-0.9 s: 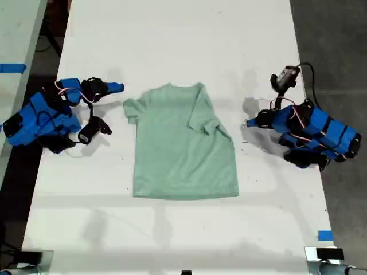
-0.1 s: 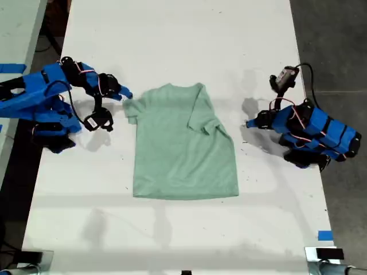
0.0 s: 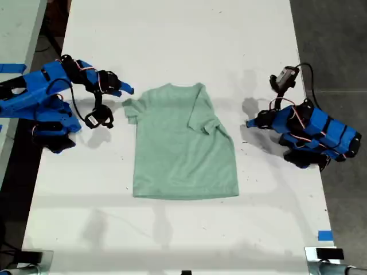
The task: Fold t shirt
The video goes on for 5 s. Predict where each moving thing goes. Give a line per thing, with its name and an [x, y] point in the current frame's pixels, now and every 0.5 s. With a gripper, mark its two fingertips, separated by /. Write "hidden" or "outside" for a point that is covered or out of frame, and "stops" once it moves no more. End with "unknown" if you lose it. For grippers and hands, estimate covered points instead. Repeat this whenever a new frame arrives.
green t-shirt: [181, 146] [181, 146] [174, 143] [177, 146] [179, 149] stops
robot's left gripper: [127, 90]/[133, 88] [131, 98]/[139, 98] [127, 100]/[127, 100] [161, 103]/[161, 103] [176, 112]/[189, 115] [124, 74]/[124, 74] [127, 112]/[127, 112] [122, 97]/[123, 97] stops

